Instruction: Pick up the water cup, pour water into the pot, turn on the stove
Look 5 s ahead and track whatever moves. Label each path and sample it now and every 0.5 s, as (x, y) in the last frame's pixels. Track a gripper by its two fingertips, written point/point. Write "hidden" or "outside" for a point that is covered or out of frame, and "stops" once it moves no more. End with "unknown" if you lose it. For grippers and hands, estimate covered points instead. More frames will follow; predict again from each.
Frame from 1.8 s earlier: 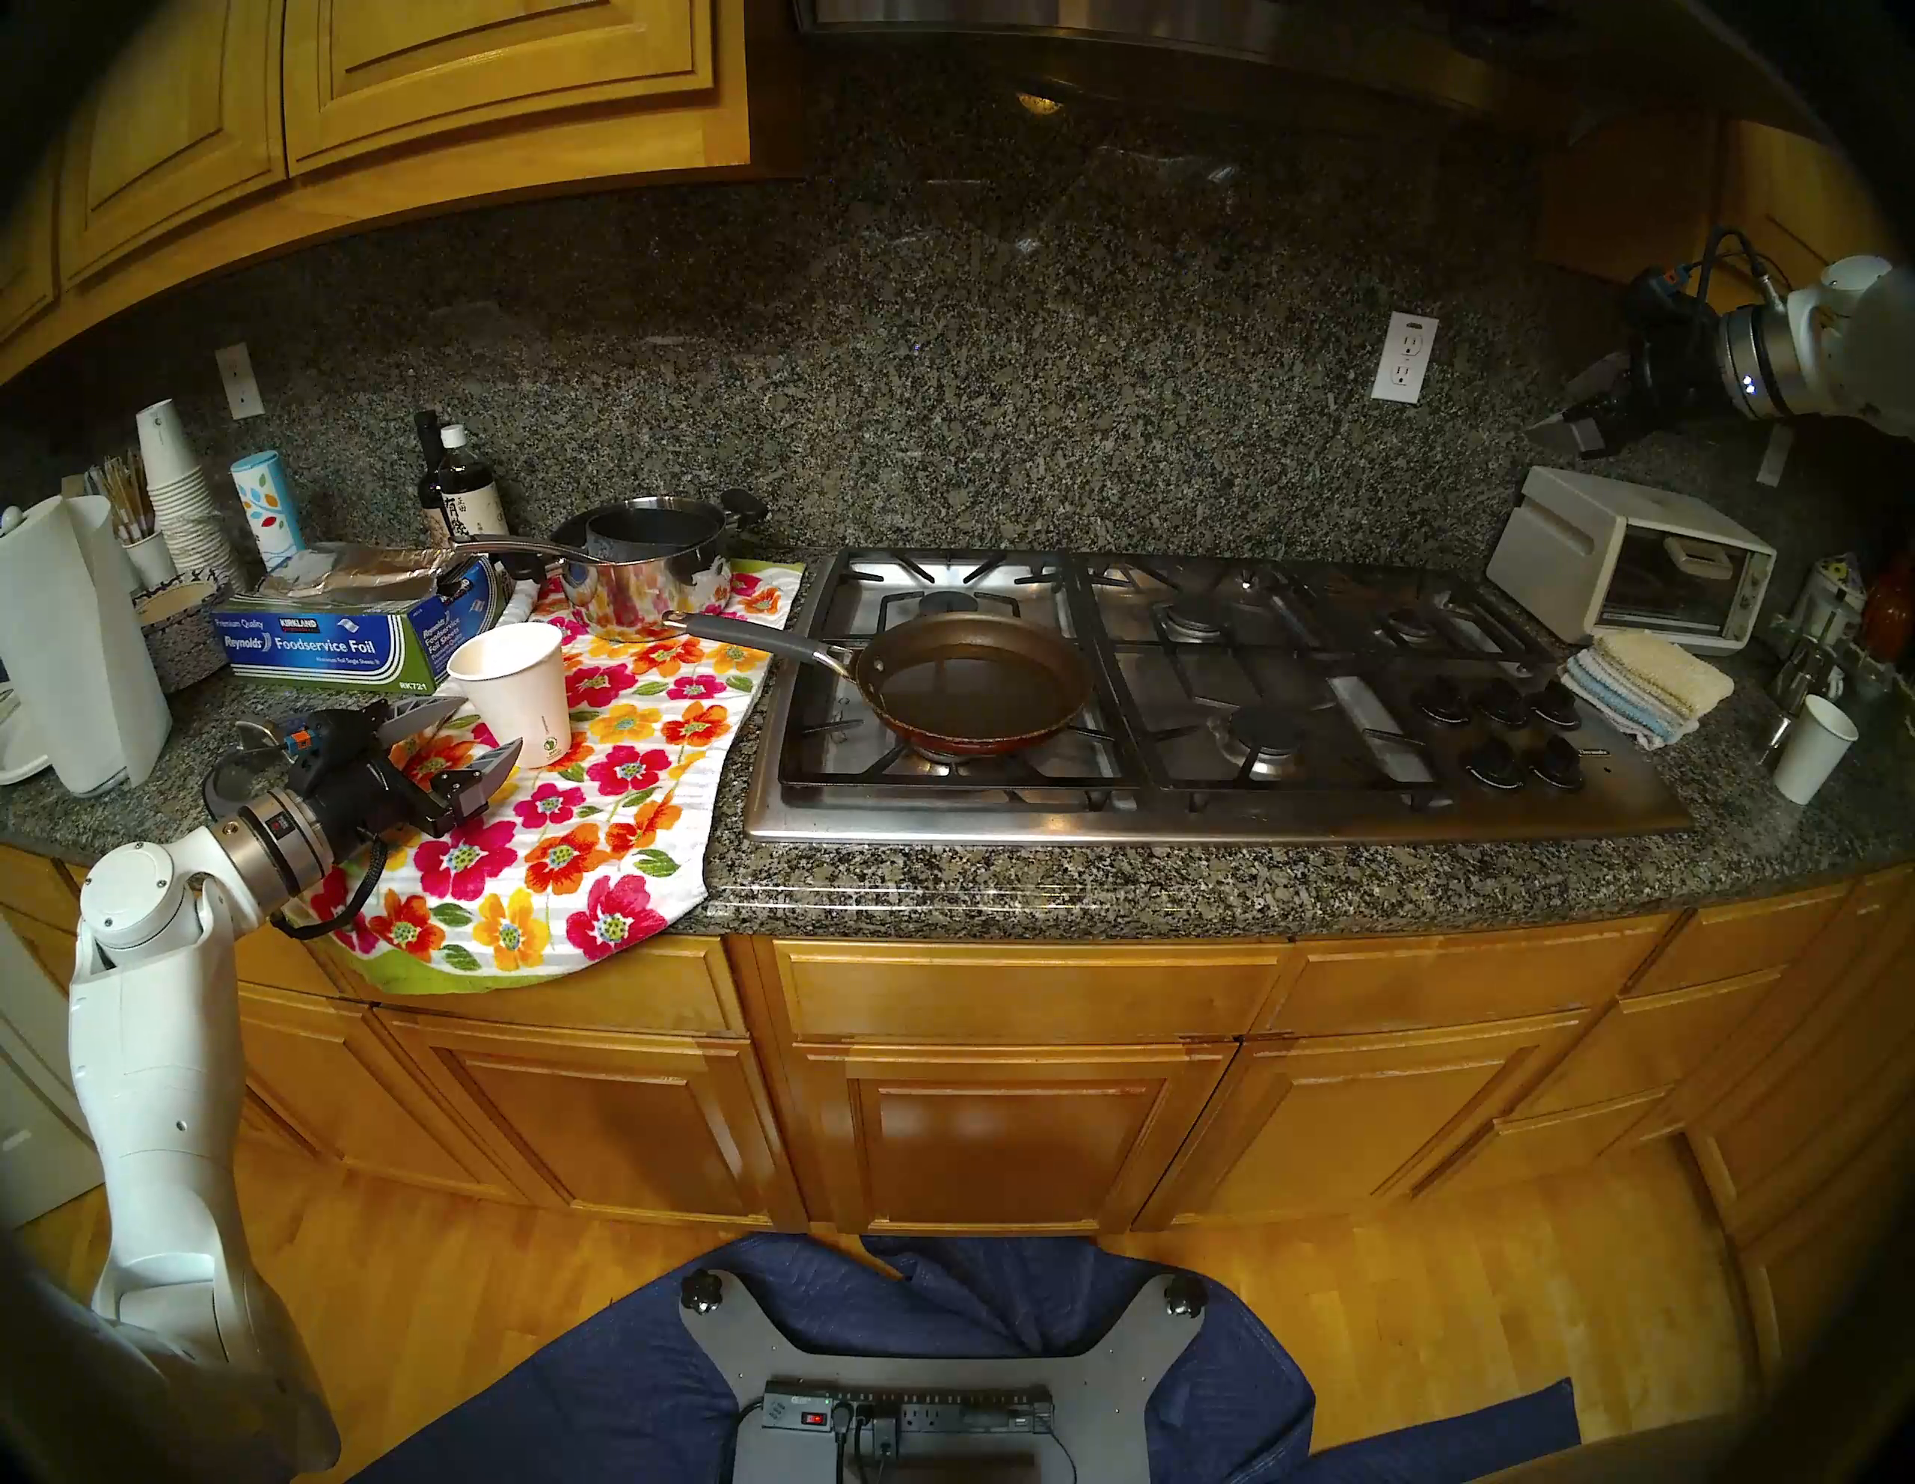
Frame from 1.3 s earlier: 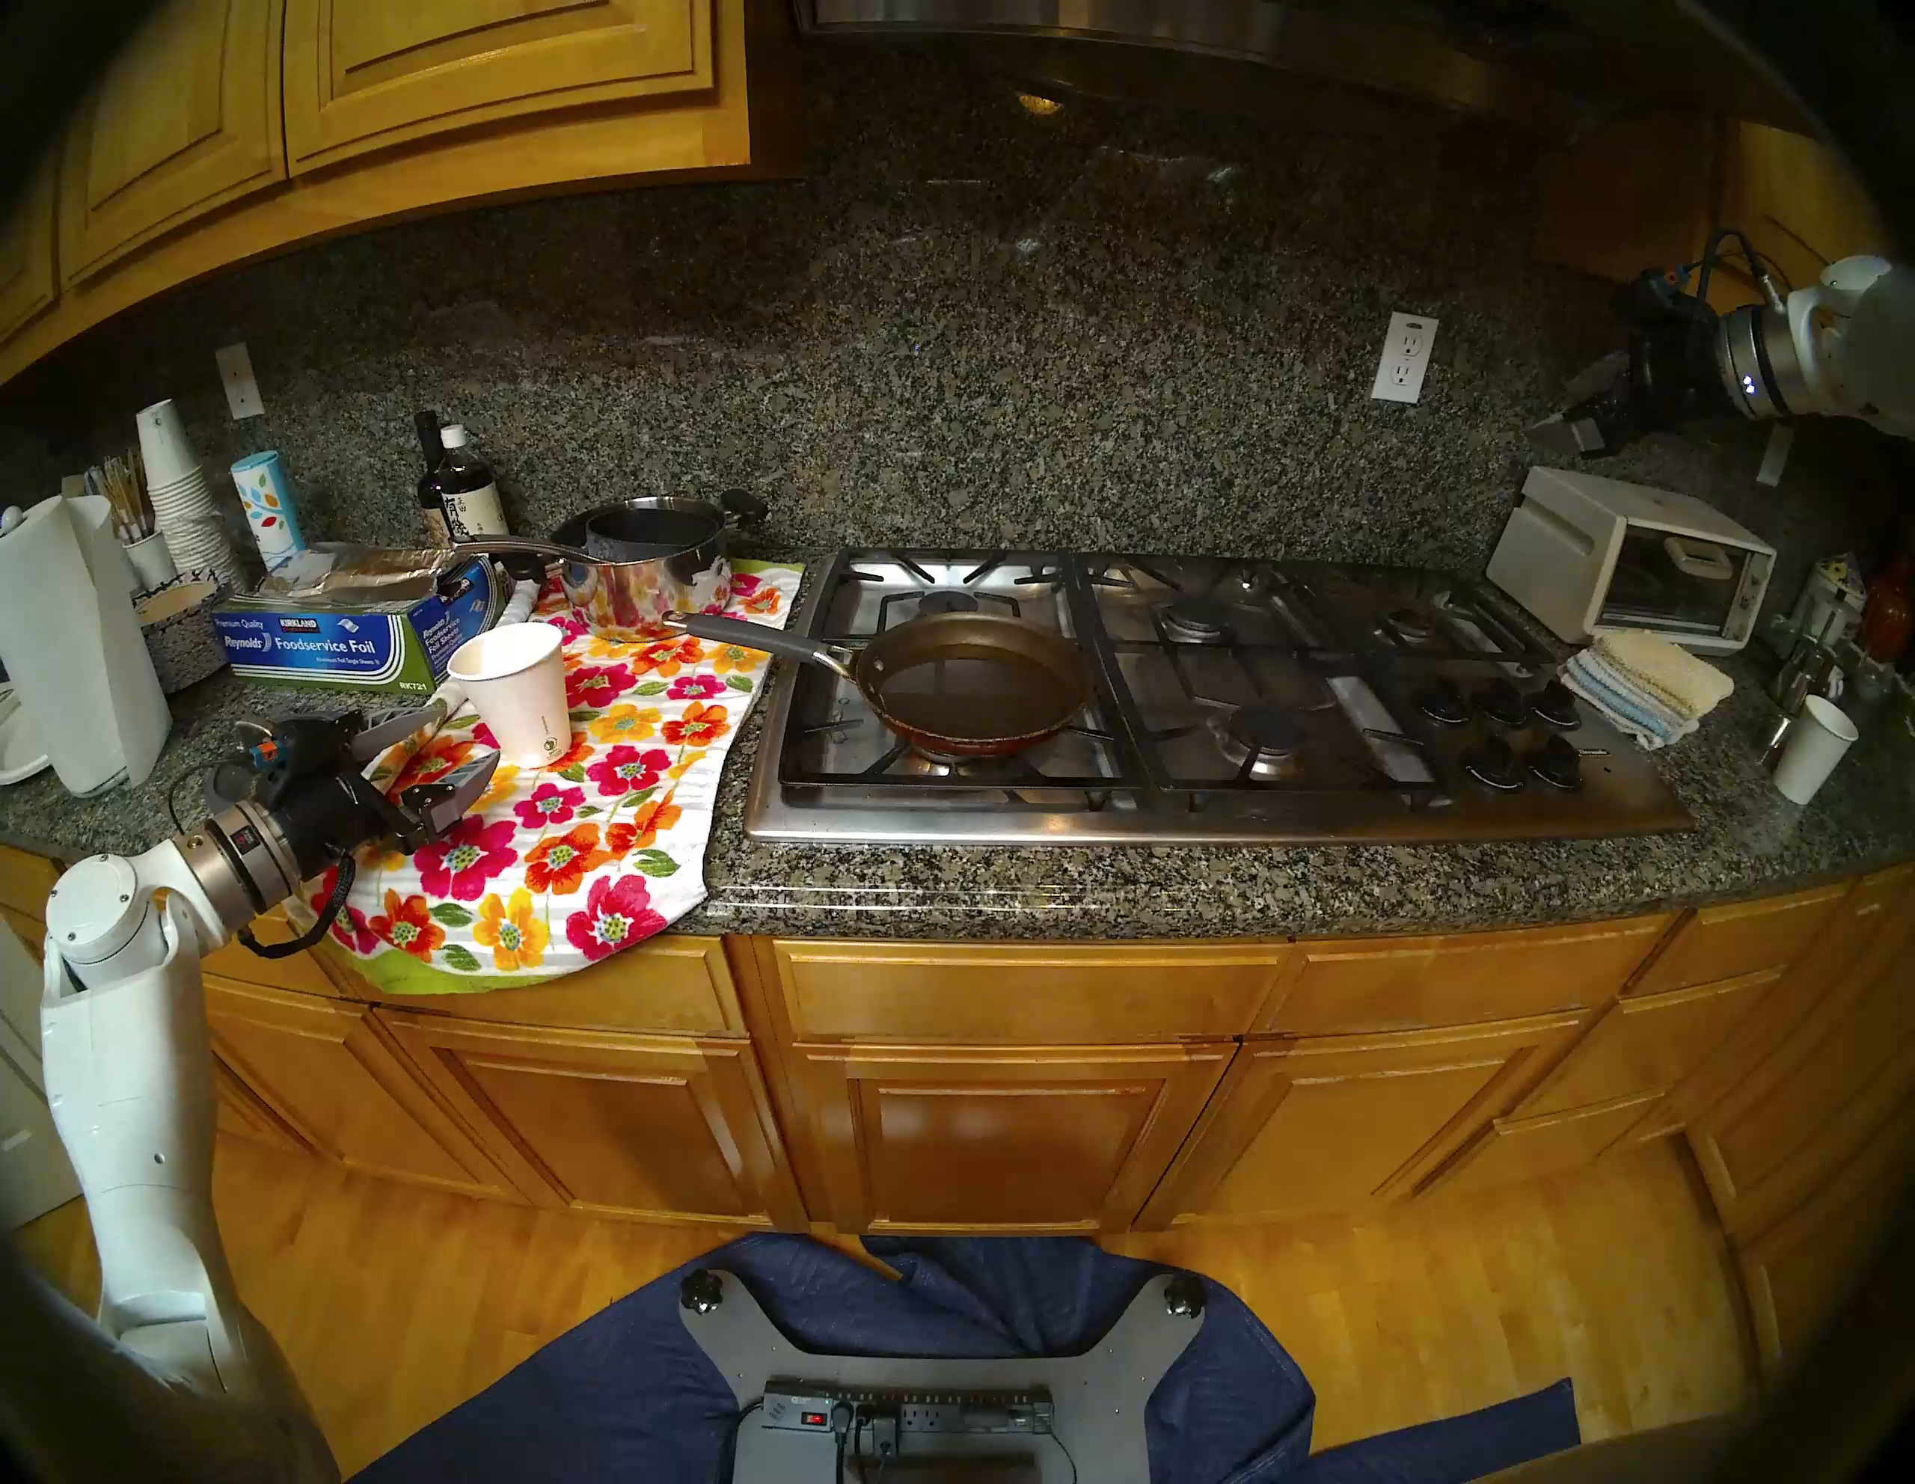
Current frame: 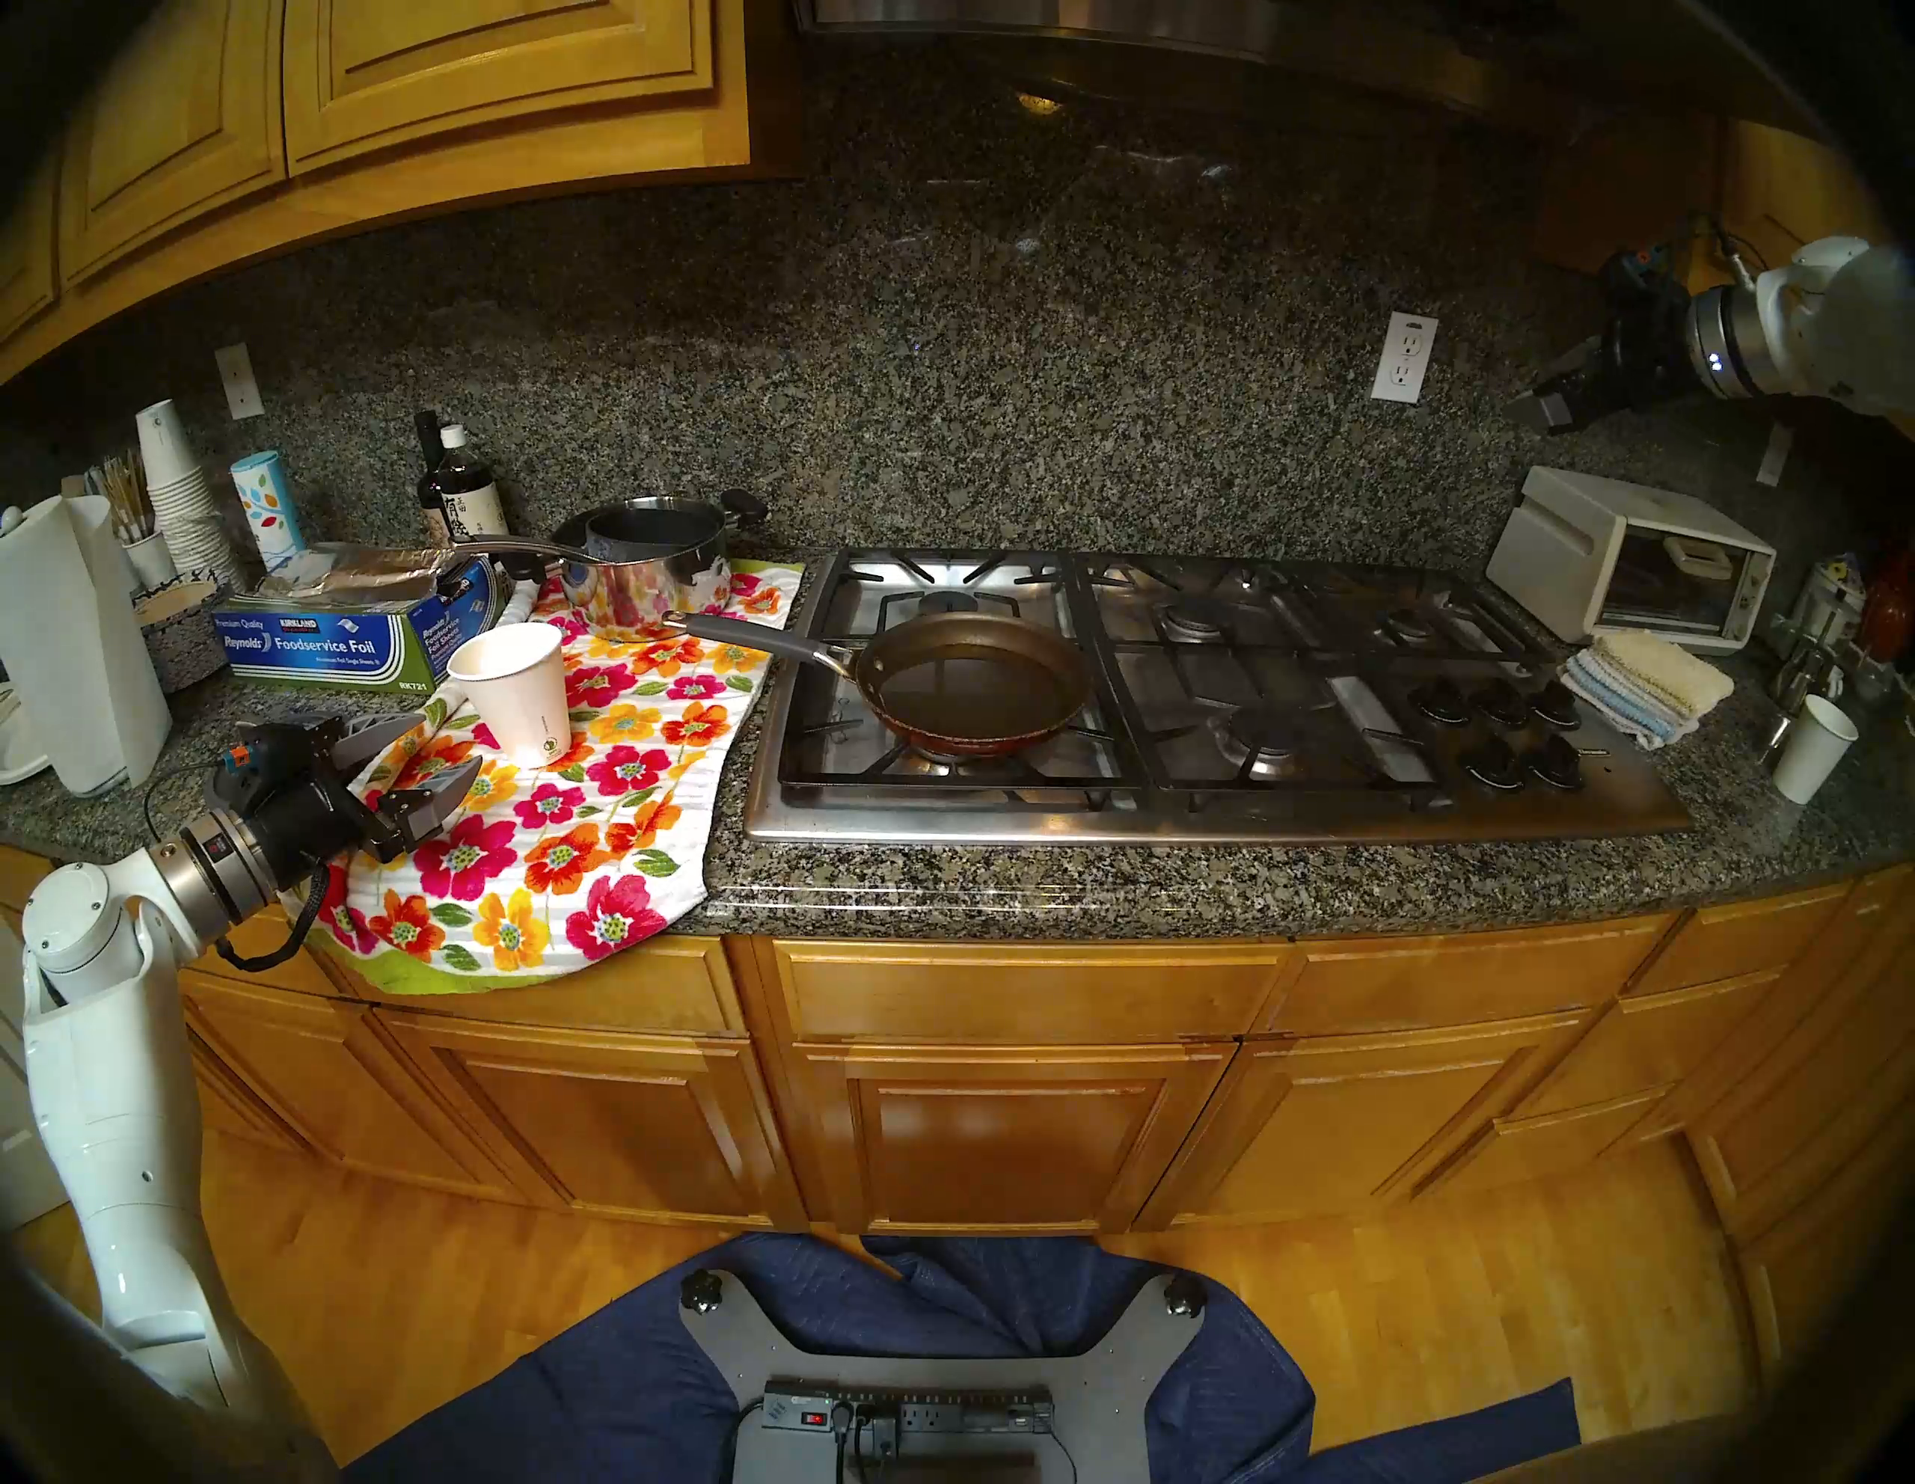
right gripper: (1502, 398)/(1511, 410) (1473, 397)/(1484, 408) (1445, 396)/(1456, 405) (1434, 404)/(1446, 414) (1450, 428)/(1462, 439) (1466, 452)/(1478, 464) (1479, 471)/(1491, 483) (1487, 482)/(1499, 494) (1496, 494)/(1508, 506) (1493, 547)/(1504, 560) (1490, 601)/(1499, 615)

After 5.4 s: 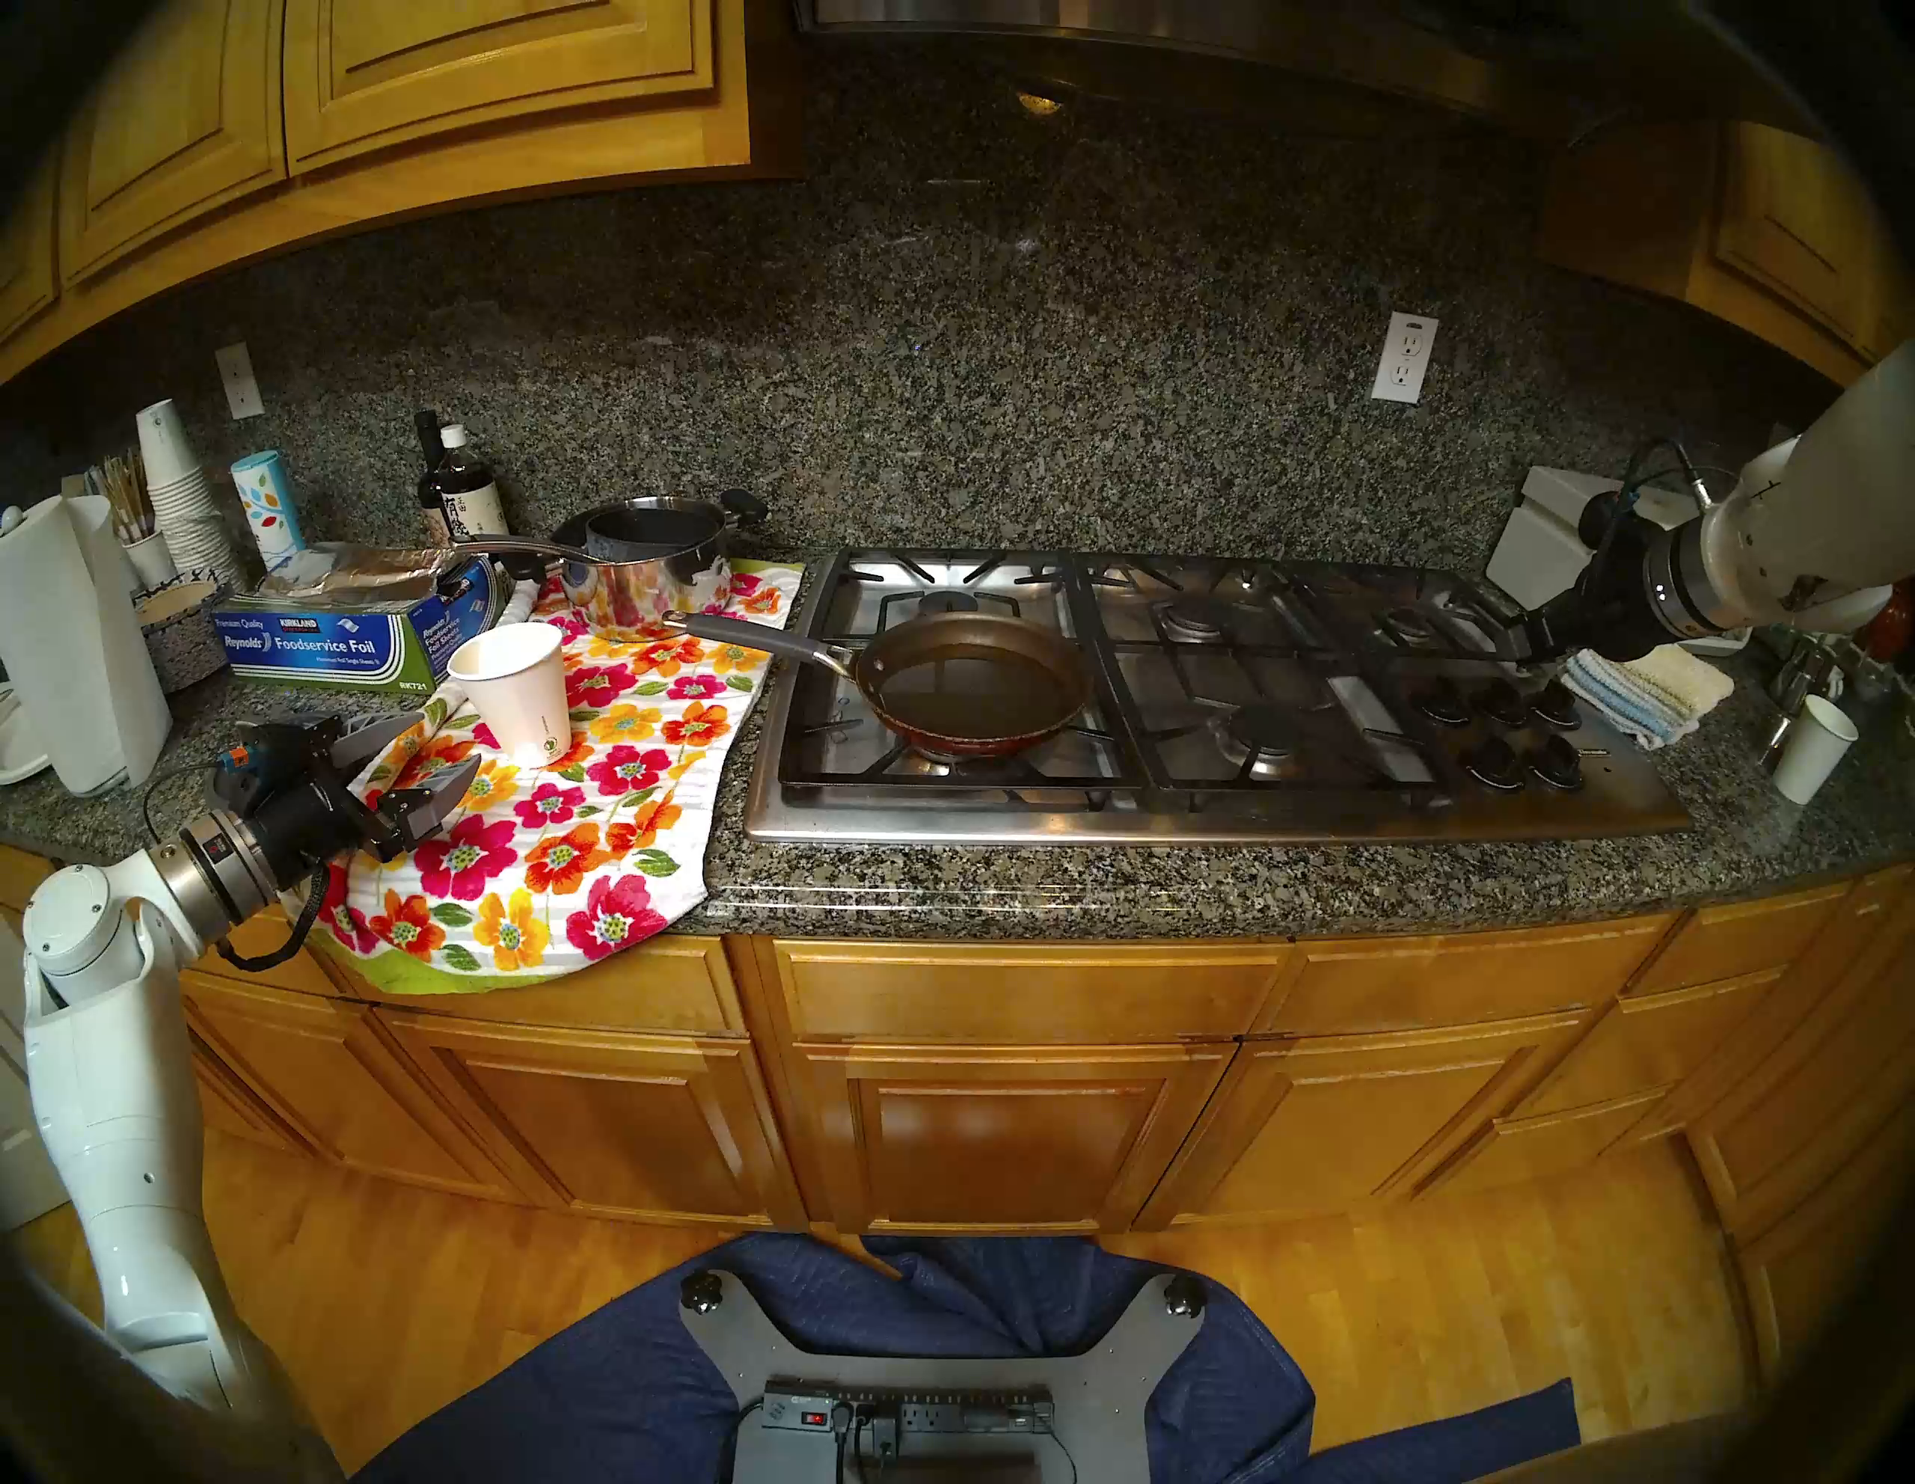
right gripper: (1487, 643)/(1496, 658) (1475, 652)/(1484, 664) (1462, 690)/(1471, 702) (1454, 724)/(1464, 736) (1454, 741)/(1466, 753) (1456, 742)/(1467, 754) (1459, 748)/(1471, 760) stops

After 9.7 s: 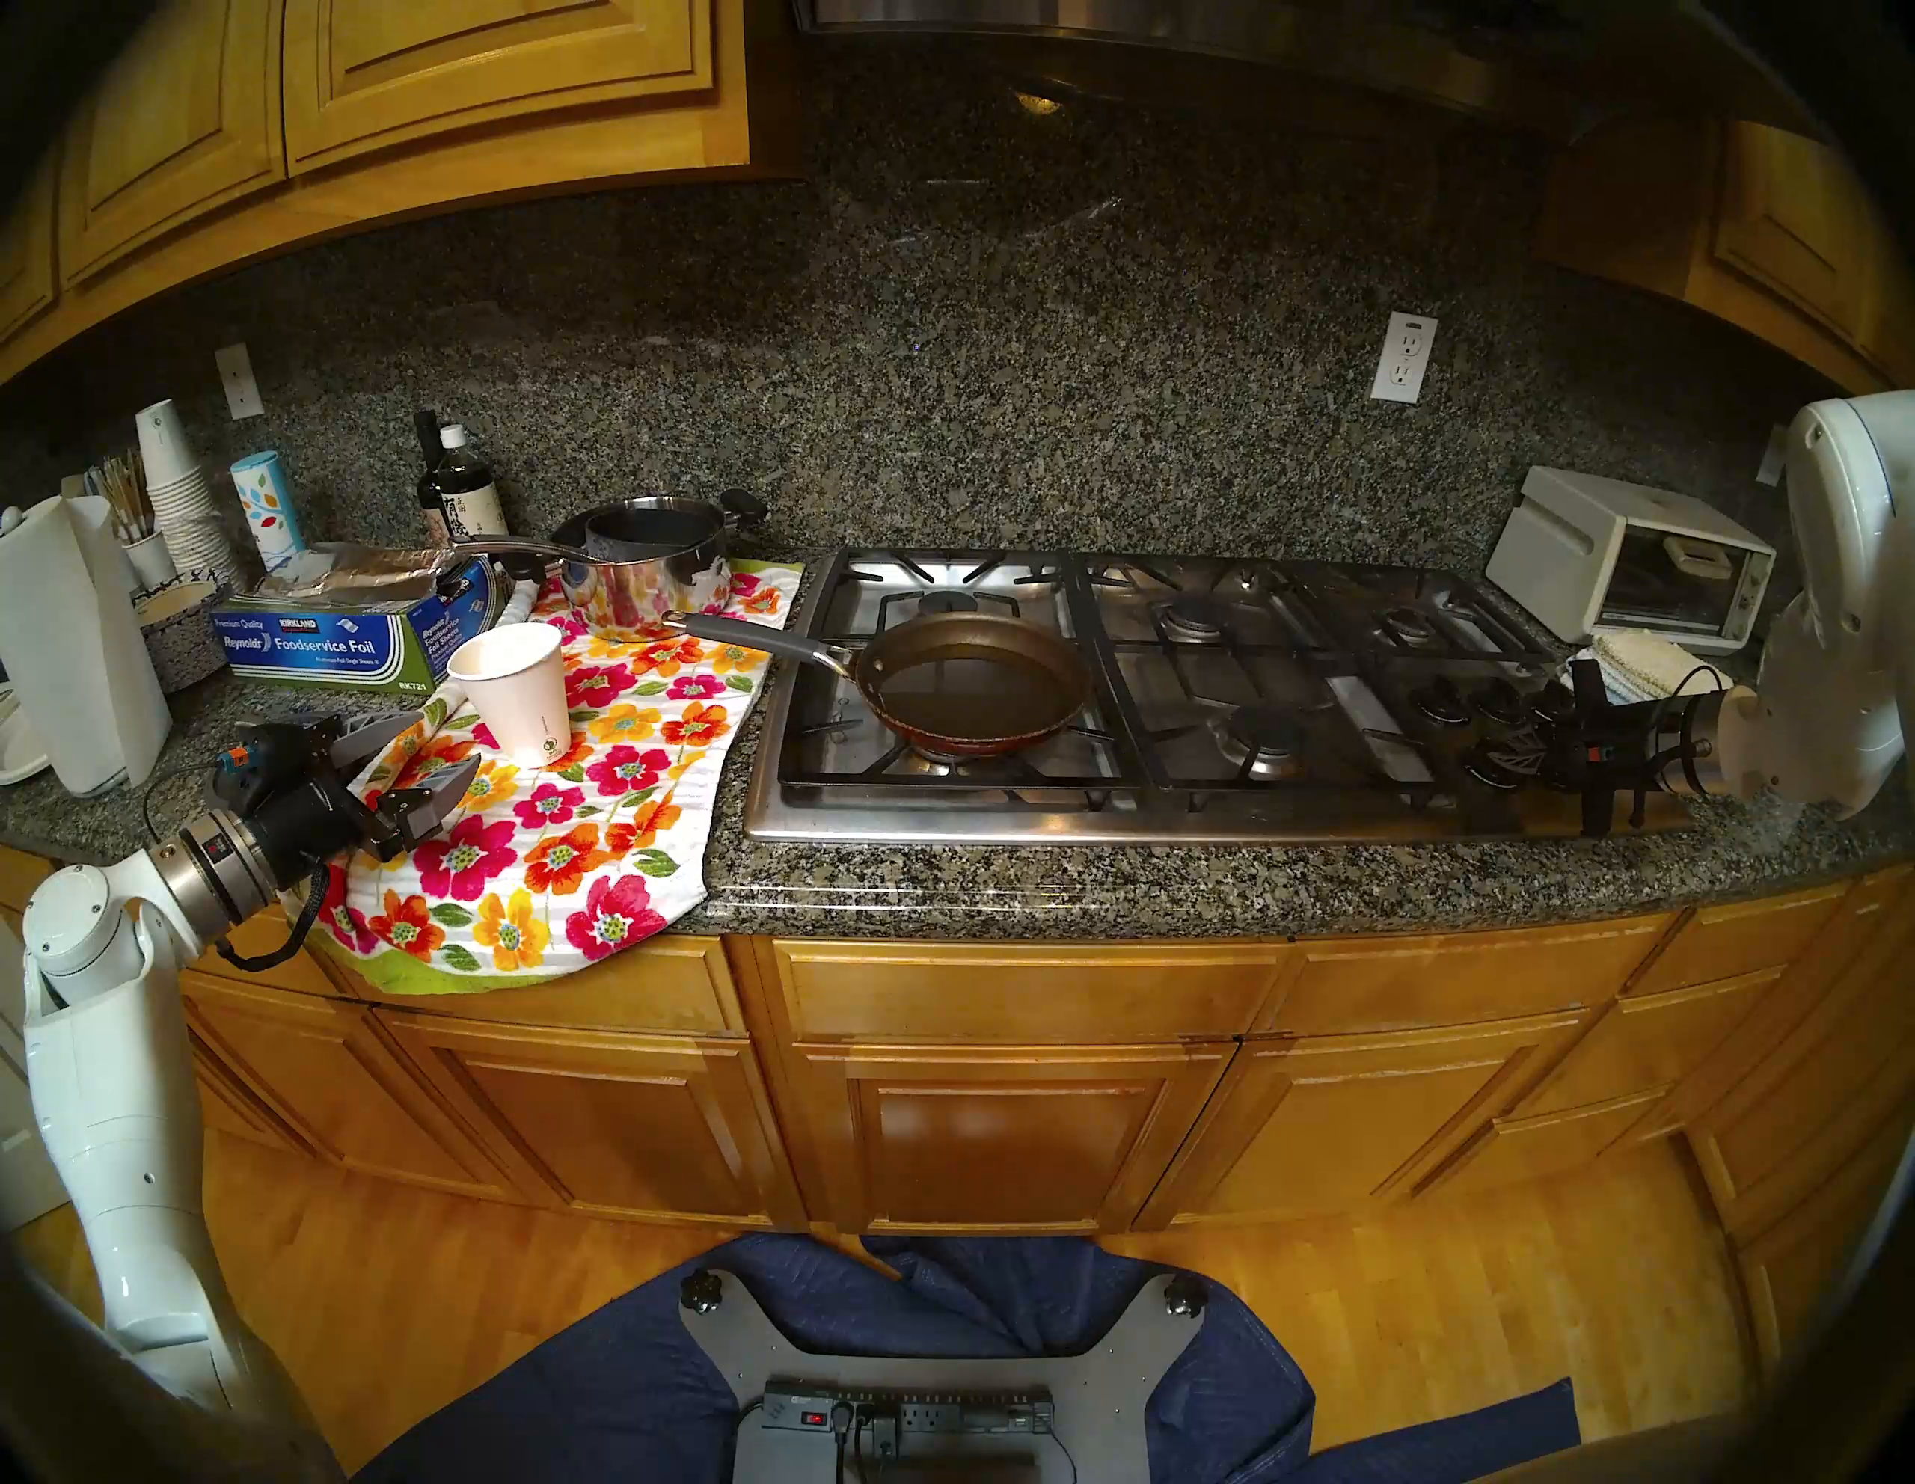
right gripper: (1487, 745)/(1490, 763) (1487, 748)/(1490, 763) (1485, 748)/(1488, 760) (1487, 746)/(1489, 758) (1473, 752)/(1476, 764) (1463, 772)/(1466, 781) (1484, 742)/(1487, 751) (1487, 694)/(1490, 703) (1491, 700)/(1494, 709) (1490, 708)/(1492, 717) (1484, 719)/(1487, 728)

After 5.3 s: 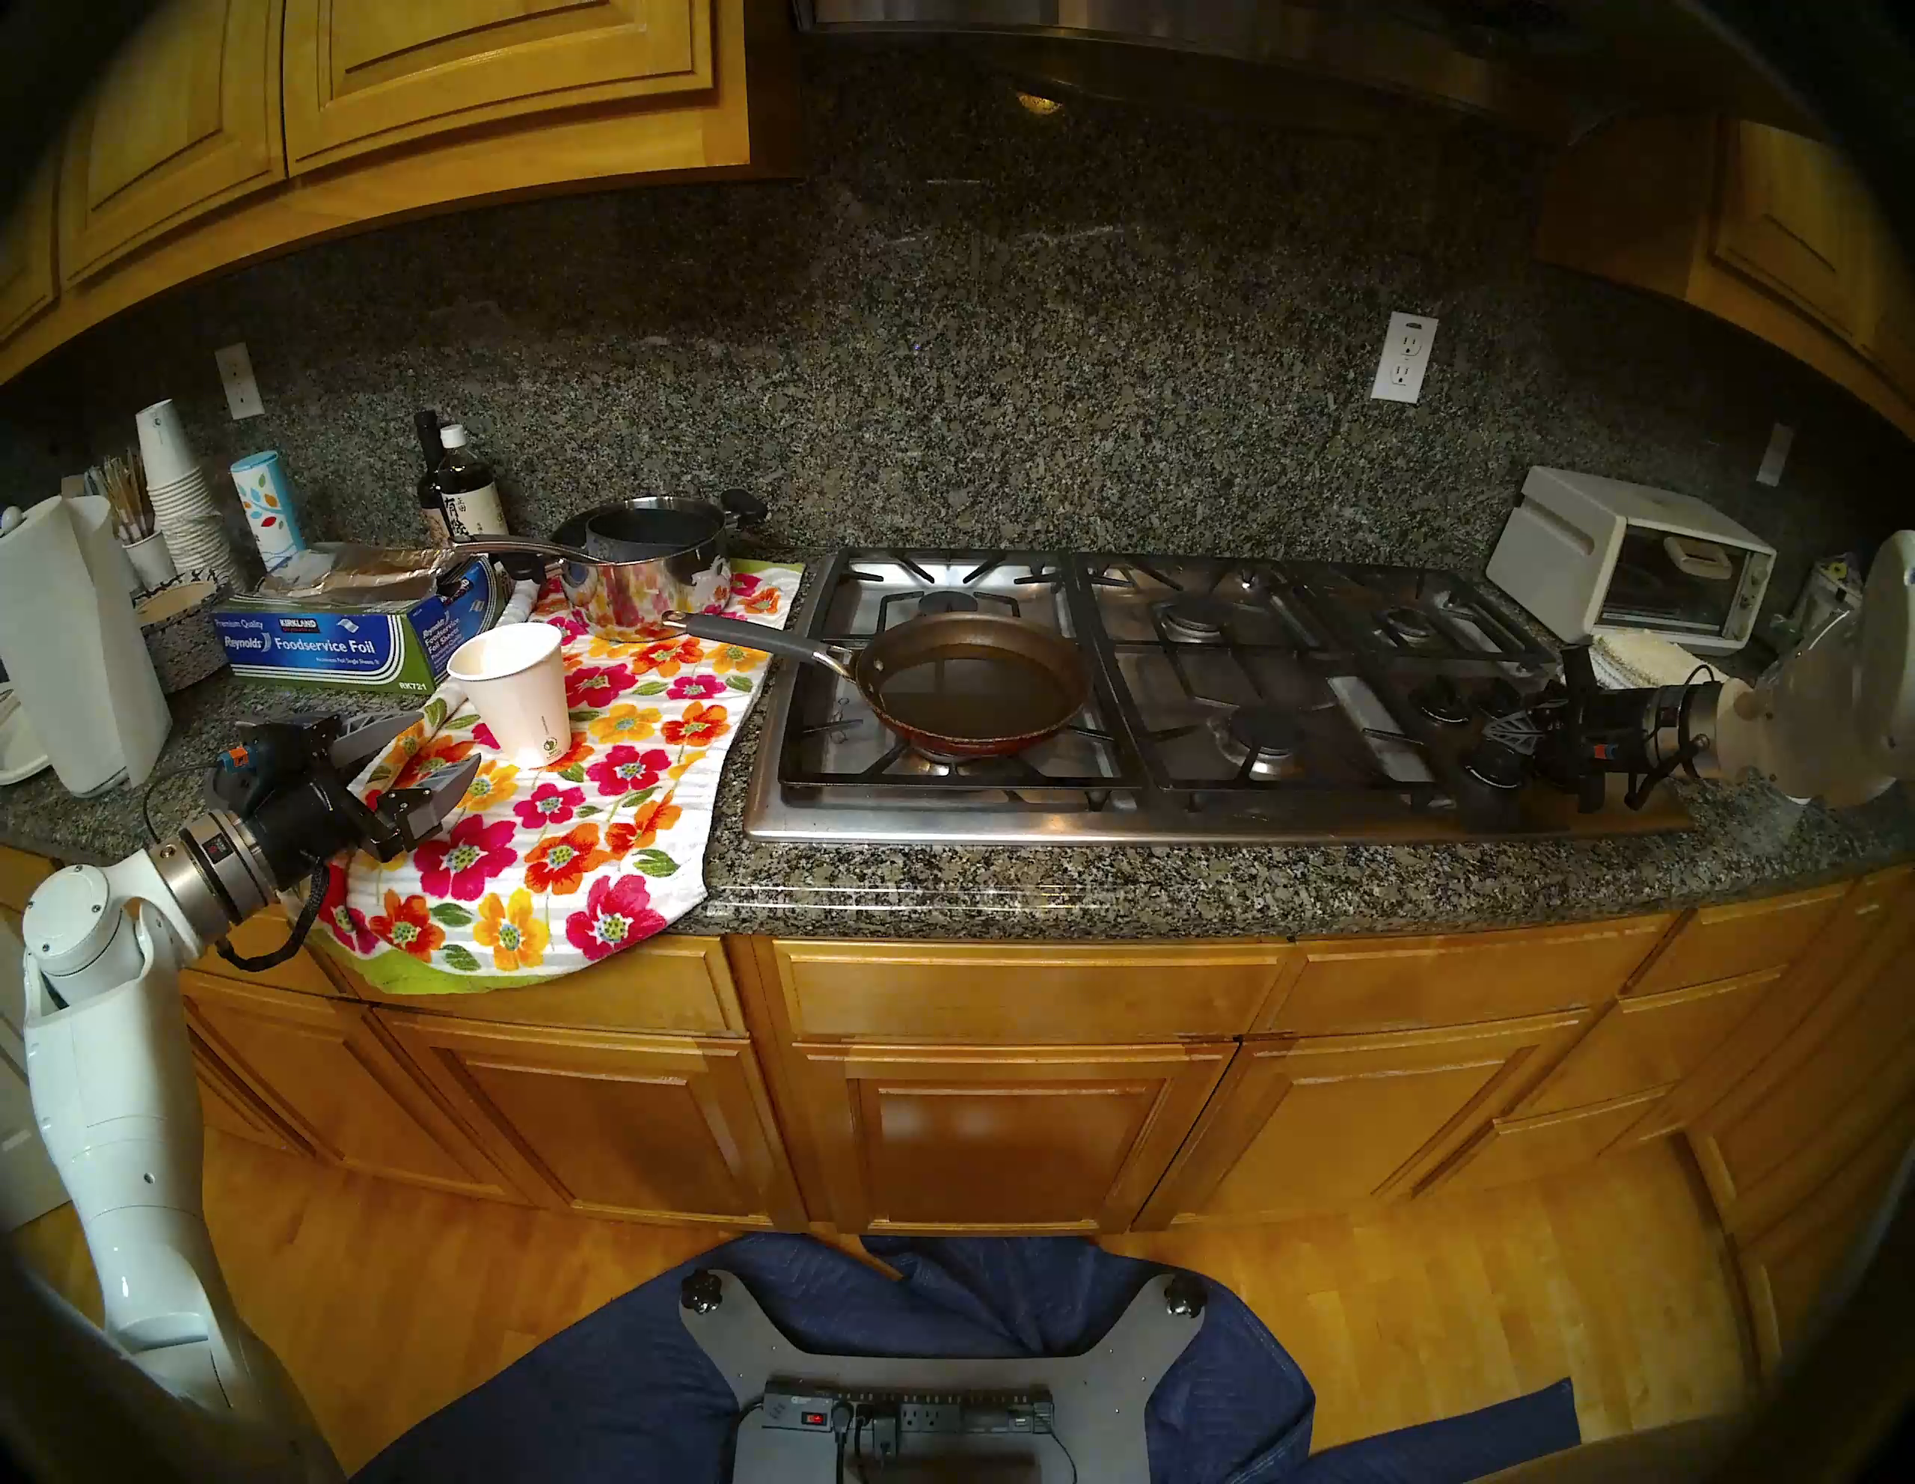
right gripper: (1484, 724)/(1487, 733) (1483, 722)/(1486, 731) (1482, 719)/(1485, 728) (1480, 703)/(1486, 727) (1507, 643)/(1509, 705) (1525, 606)/(1521, 688) (1523, 598)/(1517, 682) (1515, 577)/(1517, 666) (1518, 575)/(1519, 667) (1529, 586)/(1521, 676) (1540, 597)/(1525, 685)

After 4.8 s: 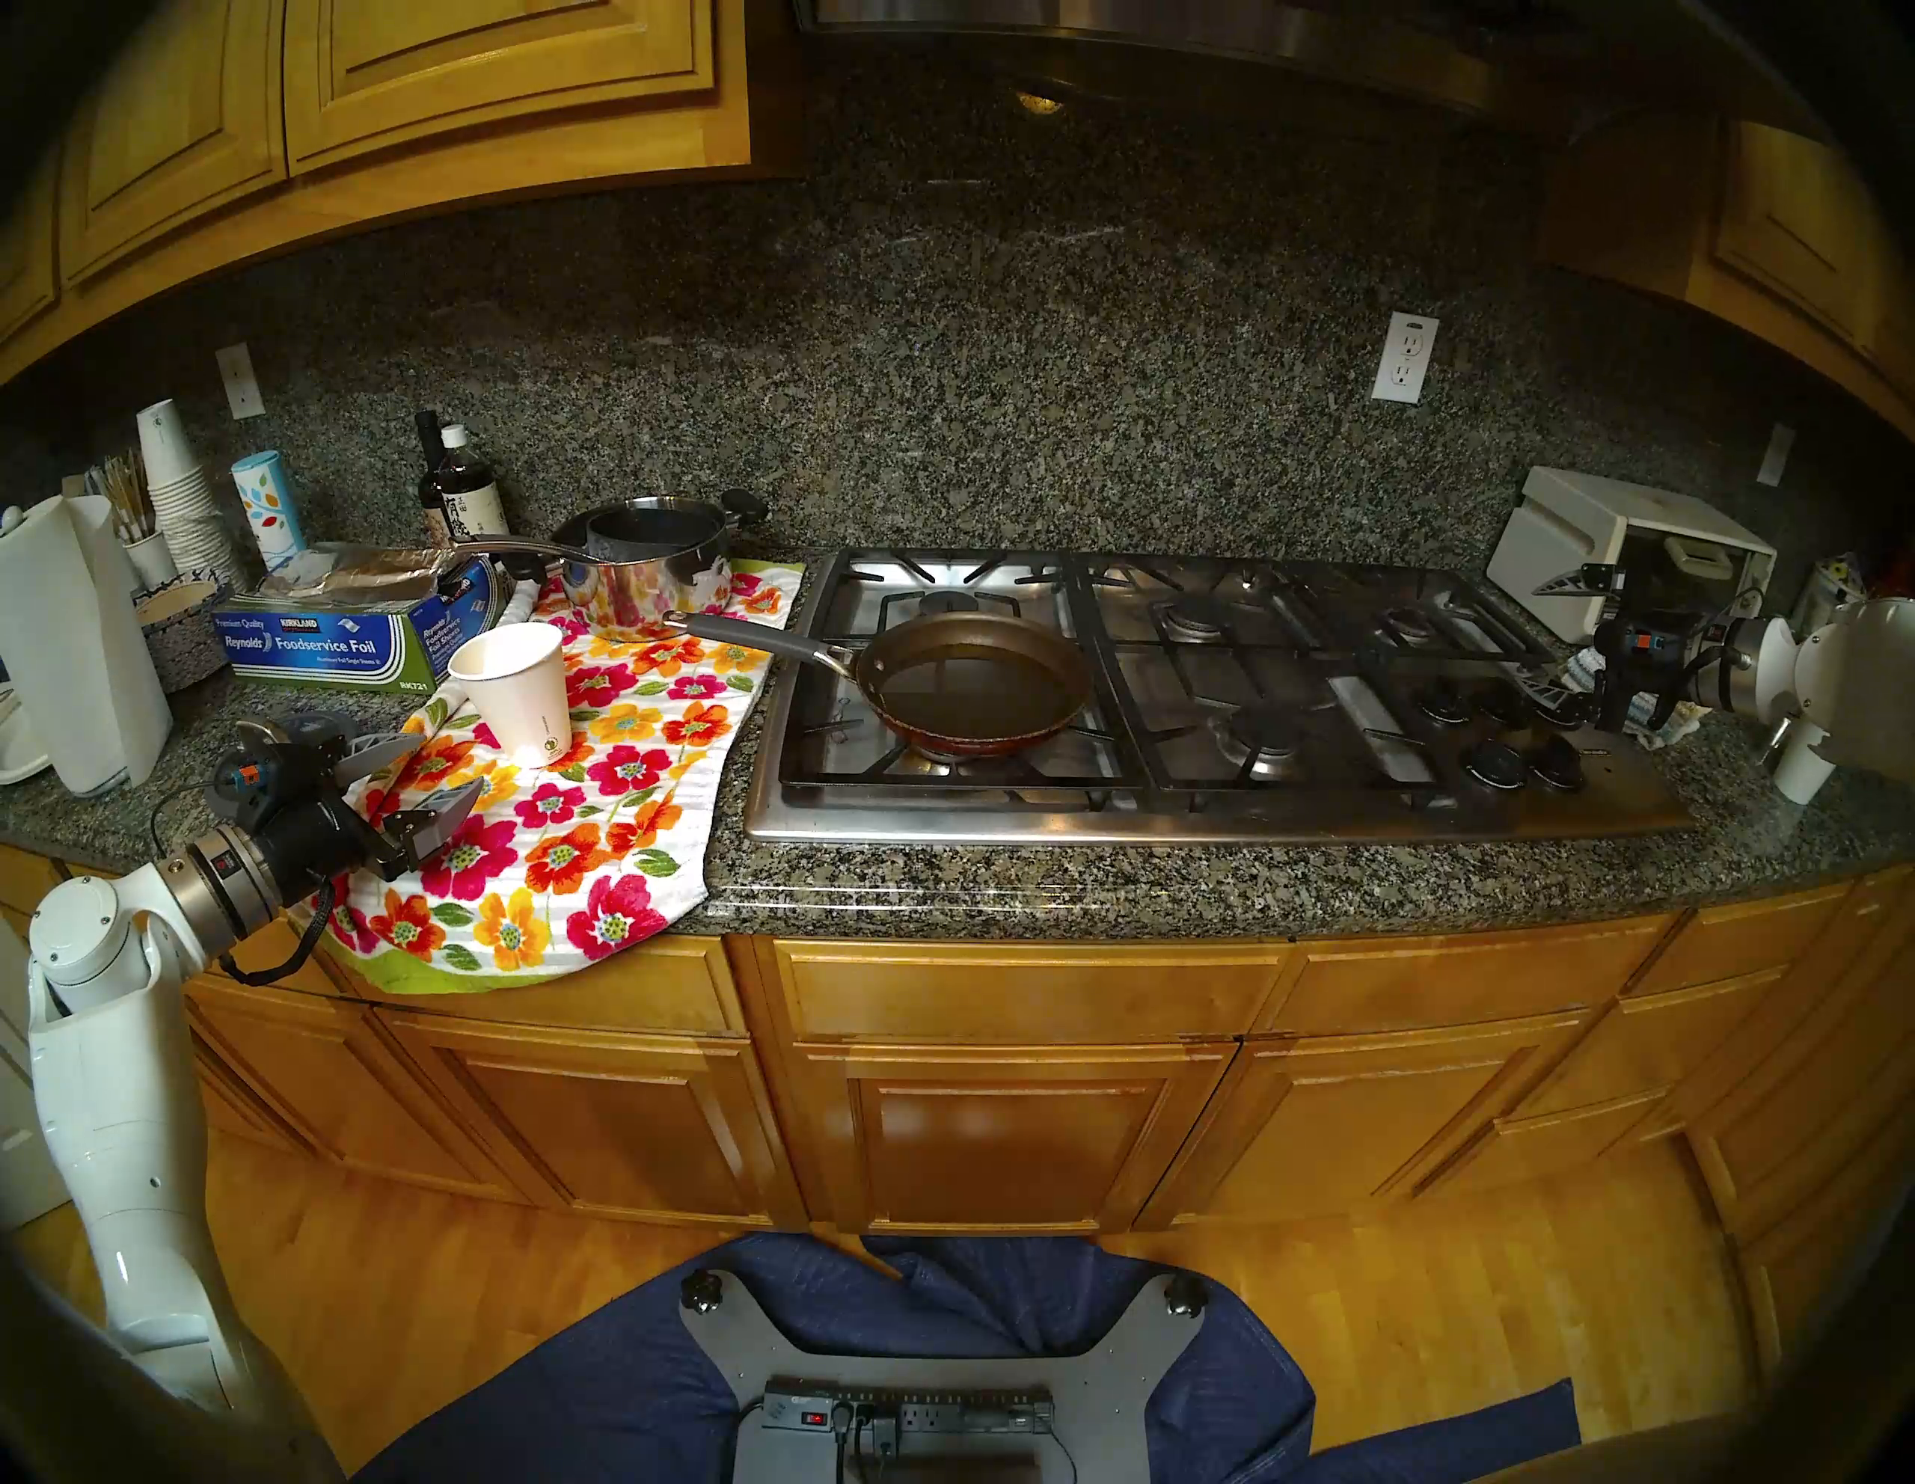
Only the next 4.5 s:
right gripper: (1535, 592)/(1523, 682) (1548, 604)/(1529, 690) (1562, 616)/(1535, 697) (1564, 603)/(1539, 682) (1582, 565)/(1558, 646) (1609, 510)/(1587, 597) (1637, 455)/(1616, 548) (1658, 437)/(1643, 539) (1660, 471)/(1647, 573) (1648, 481)/(1640, 585)

